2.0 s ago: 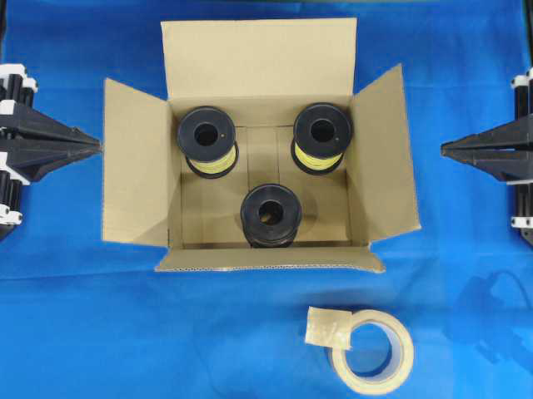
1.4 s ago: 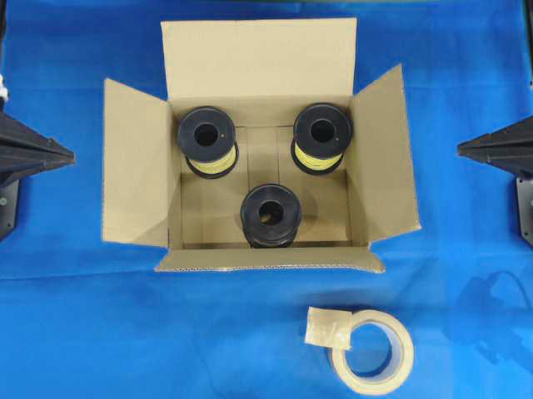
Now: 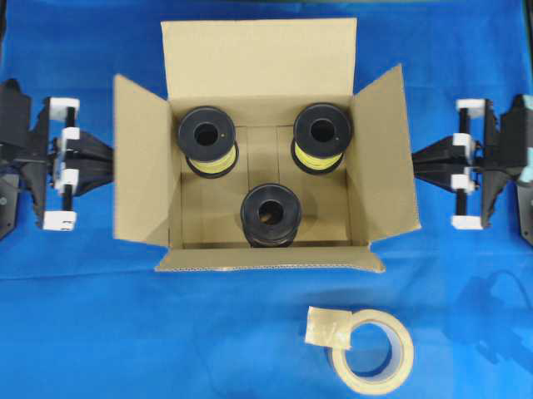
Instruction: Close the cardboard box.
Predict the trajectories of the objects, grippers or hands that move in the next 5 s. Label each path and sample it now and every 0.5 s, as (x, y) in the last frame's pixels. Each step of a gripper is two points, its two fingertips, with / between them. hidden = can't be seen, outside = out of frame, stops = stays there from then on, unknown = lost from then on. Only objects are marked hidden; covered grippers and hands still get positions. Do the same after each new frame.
robot's left gripper: (139, 167)/(139, 171) (194, 165)/(194, 169) (217, 158)/(217, 162) (232, 164)/(232, 168) (270, 126)/(270, 130) (296, 90)/(297, 94) (290, 89)/(290, 92) (292, 98)/(293, 101) stops
robot's right gripper: (395, 170)/(395, 164) (349, 162)/(350, 156) (315, 163)/(316, 157) (310, 167)/(311, 162) (310, 168)/(311, 162) (310, 169)/(310, 163) (309, 169)/(310, 163) (309, 169)/(310, 163) (322, 169)/(323, 163) (375, 272)/(372, 264) (361, 299)/(358, 292)

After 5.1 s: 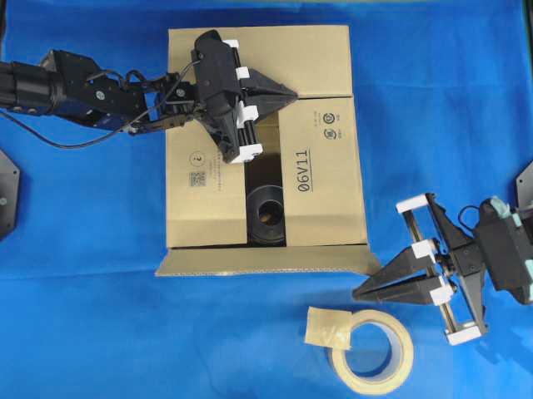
cardboard box: (264, 150) (264, 145) (264, 145) (264, 145) (264, 142) (264, 140) (264, 140) (264, 140) (265, 150) (266, 177) (266, 178)
robot's left gripper: (291, 100)/(292, 103) (291, 100)/(292, 103) (291, 100)/(292, 104) (291, 101)/(292, 104) (287, 96)/(287, 99) (280, 18)/(281, 22) outside (257, 5)/(258, 8) (264, 24)/(265, 28) (259, 100)/(260, 103) (242, 137)/(243, 140)
robot's right gripper: (360, 298)/(358, 290) (351, 235)/(349, 227) (345, 201)/(345, 195) (340, 203)/(341, 196) (339, 202)/(339, 196) (338, 201)/(338, 195) (337, 201)/(337, 195) (337, 201)/(337, 194) (336, 197)/(336, 190) (335, 192)/(335, 186) (334, 190)/(334, 183)

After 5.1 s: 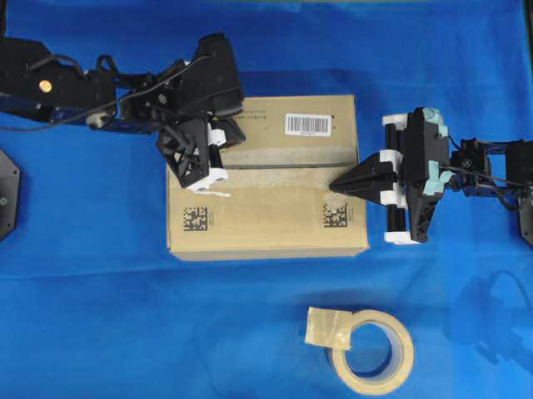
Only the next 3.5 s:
robot's left gripper: (239, 139)/(240, 142) (236, 144)/(236, 147) (231, 149)/(232, 152) (217, 153)/(217, 157) (192, 166)/(193, 169) (196, 171)/(196, 174) stops
robot's right gripper: (334, 189)/(334, 182) (332, 172)/(332, 166) (334, 169)/(335, 163) stops

